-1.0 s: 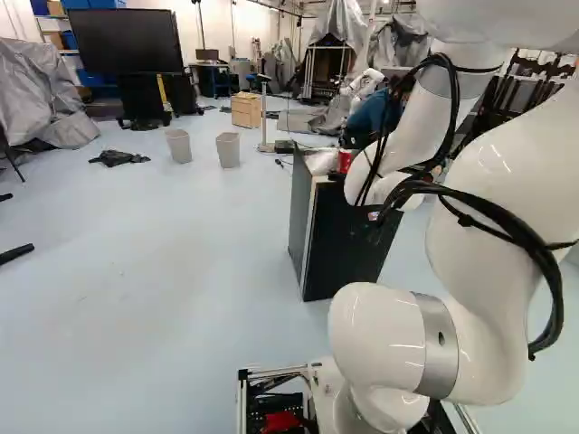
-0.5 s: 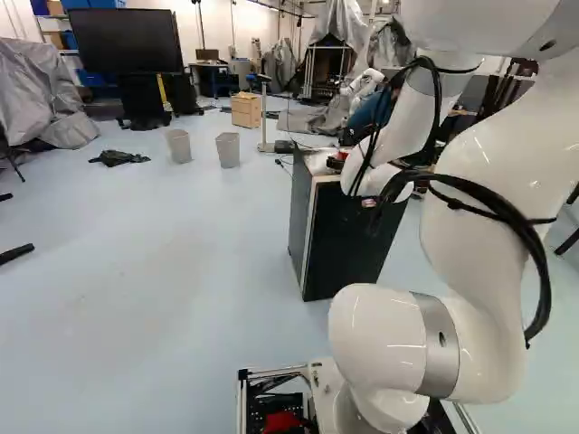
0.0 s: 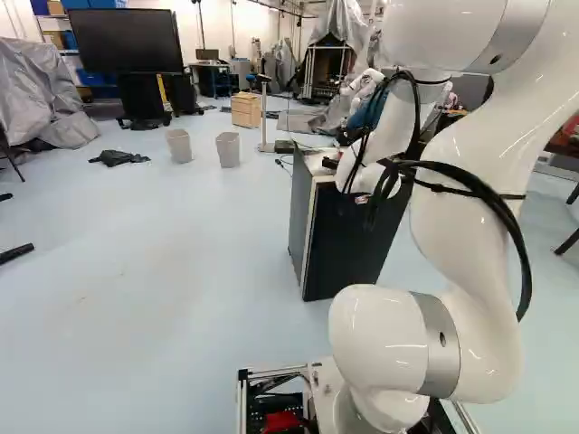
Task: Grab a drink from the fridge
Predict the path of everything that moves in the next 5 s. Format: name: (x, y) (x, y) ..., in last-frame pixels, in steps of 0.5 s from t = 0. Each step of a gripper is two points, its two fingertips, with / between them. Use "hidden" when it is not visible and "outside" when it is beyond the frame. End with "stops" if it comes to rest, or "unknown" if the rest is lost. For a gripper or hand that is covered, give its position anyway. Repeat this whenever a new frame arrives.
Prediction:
robot gripper: (344, 164)/(371, 164) (341, 161)/(366, 161) (342, 160)/(364, 160) (345, 157)/(363, 157) (347, 153)/(363, 153) (348, 148)/(363, 148) (346, 148)/(362, 148) (342, 152)/(359, 152) (339, 161)/(357, 161) (335, 169)/(356, 169) (333, 175)/(355, 175)

